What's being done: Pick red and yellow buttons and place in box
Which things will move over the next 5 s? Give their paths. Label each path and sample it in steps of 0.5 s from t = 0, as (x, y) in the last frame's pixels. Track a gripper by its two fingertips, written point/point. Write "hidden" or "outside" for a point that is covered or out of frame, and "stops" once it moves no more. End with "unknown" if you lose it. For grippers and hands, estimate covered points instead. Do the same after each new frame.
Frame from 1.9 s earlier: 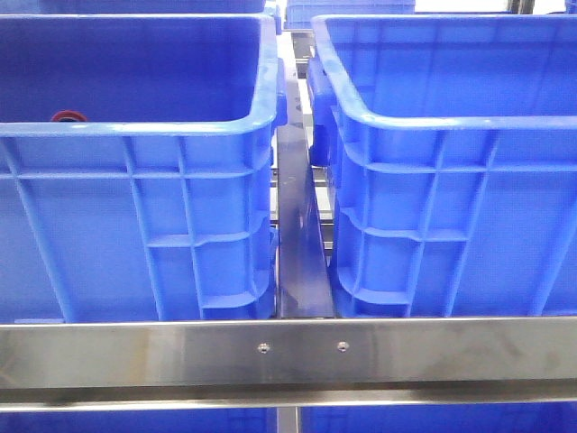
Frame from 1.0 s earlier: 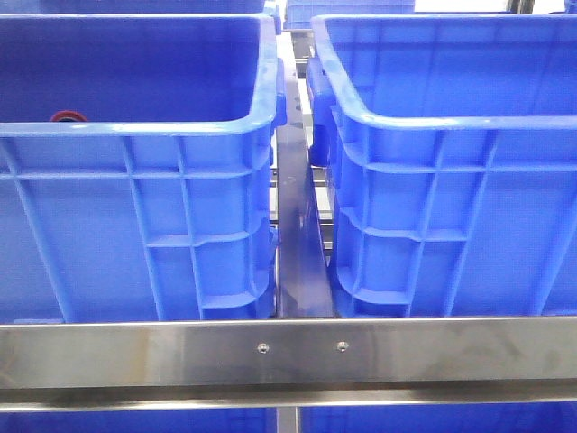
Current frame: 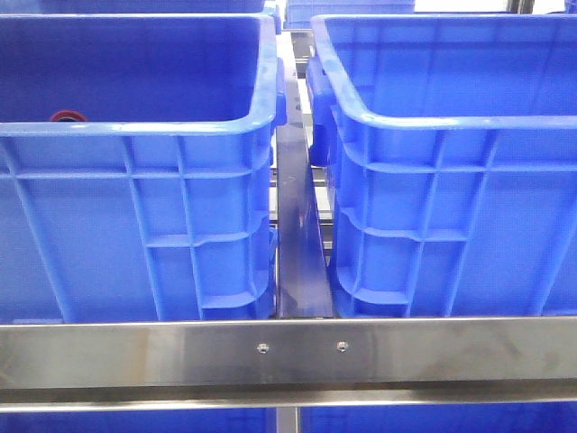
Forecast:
red push button: (68, 133) (68, 133) (68, 133) (68, 133) (68, 133) hidden (56, 88) (108, 19) hidden hidden hidden
left gripper: outside outside (6, 76)/(114, 73) (7, 102)/(113, 101) (16, 148)/(119, 147) (41, 165)/(95, 165) (29, 106)/(85, 113) (74, 35)/(124, 41) outside outside outside

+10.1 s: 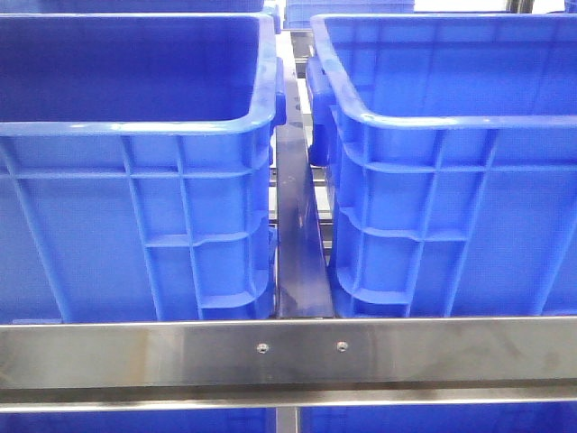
red push button: hidden hidden hidden (427, 10) (408, 97) (408, 118) (411, 124) hidden hidden hidden hidden
right gripper: outside outside outside outside (407, 71)/(429, 101) (402, 98)/(426, 125) (404, 106)/(429, 133) (402, 115)/(444, 154) (402, 113)/(446, 156) (417, 116)/(472, 153) (462, 71)/(521, 91)

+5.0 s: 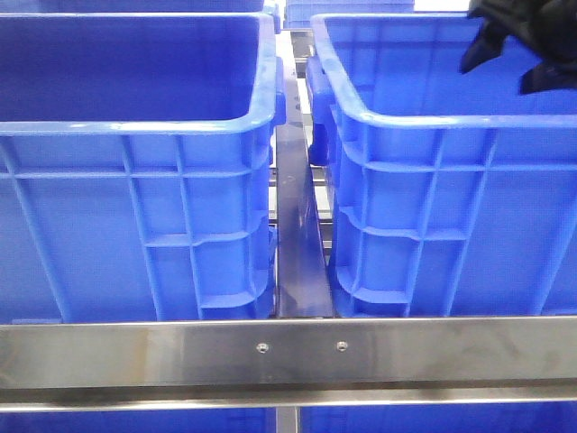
left gripper: outside outside outside outside outside outside outside outside (0, 115)/(9, 115) (0, 133)/(13, 133) (0, 157)/(16, 157)

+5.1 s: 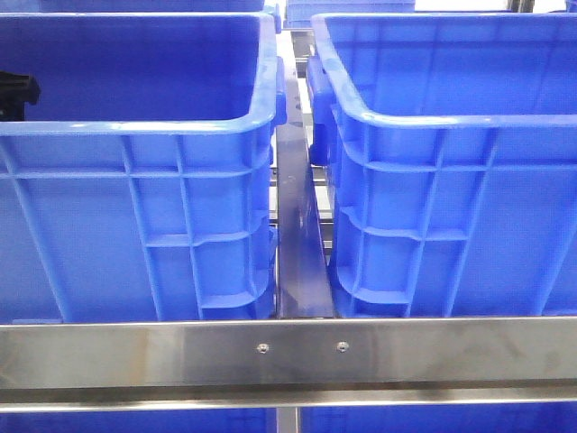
left gripper: (0, 162)/(17, 162) (0, 167)/(12, 167) (0, 160)/(0, 160) (0, 106)/(0, 108) outside outside outside outside outside outside outside

